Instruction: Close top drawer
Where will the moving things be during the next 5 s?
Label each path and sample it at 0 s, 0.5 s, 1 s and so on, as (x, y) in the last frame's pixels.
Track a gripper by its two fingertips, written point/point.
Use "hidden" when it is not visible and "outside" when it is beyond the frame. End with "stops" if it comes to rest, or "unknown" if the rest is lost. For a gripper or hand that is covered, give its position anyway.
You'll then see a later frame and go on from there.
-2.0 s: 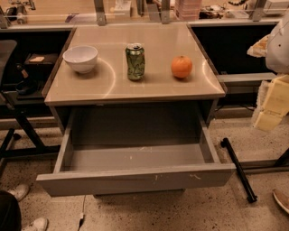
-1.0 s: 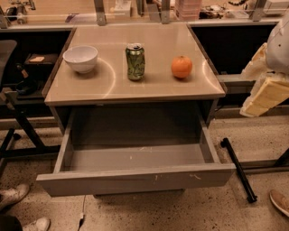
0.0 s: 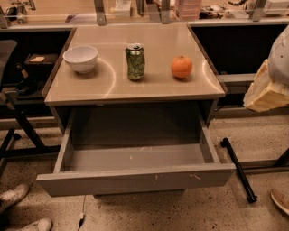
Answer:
gray drawer: (137, 151) (137, 151) (137, 151) (137, 151) (137, 151) (137, 151) (137, 151) (137, 151) (137, 148) (136, 143) (136, 138)
yellow-fingered robot gripper: (244, 100)/(245, 106) (241, 132)/(242, 138) (238, 165)/(239, 171) (235, 169)/(237, 175) (217, 175)/(218, 180) (198, 178)/(199, 184) (186, 180)/(187, 185) (187, 180)/(188, 186) (188, 174)/(189, 193) (189, 165)/(190, 203) (190, 156)/(191, 212)

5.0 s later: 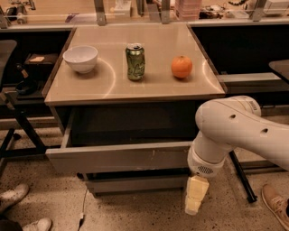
gray drawer: (136, 138) (136, 138) (136, 138) (136, 138) (136, 138) (136, 138) (135, 136) (135, 135) (135, 132) (135, 129) (135, 126)
yellow-fingered robot gripper: (190, 156)/(191, 212) (188, 168)/(188, 202) (186, 174)/(187, 189) (185, 173)/(186, 178) (185, 167)/(186, 172) (186, 160)/(187, 165) (185, 152)/(186, 157) (185, 150)/(186, 157) (185, 145)/(185, 161) (185, 139)/(185, 168) (186, 132)/(185, 176)

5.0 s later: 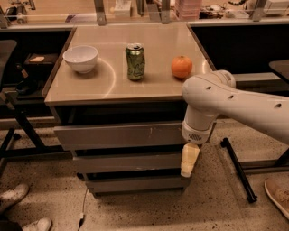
yellow-fingered robot gripper: (186, 132)/(185, 176) (185, 140)/(185, 168) (185, 152)/(186, 157) (184, 147)/(185, 152) (183, 142)/(184, 146) (181, 136)/(182, 140) (182, 134)/(182, 139) (181, 132)/(181, 142) (181, 126)/(181, 151) (181, 123)/(181, 157) (181, 123)/(180, 157)

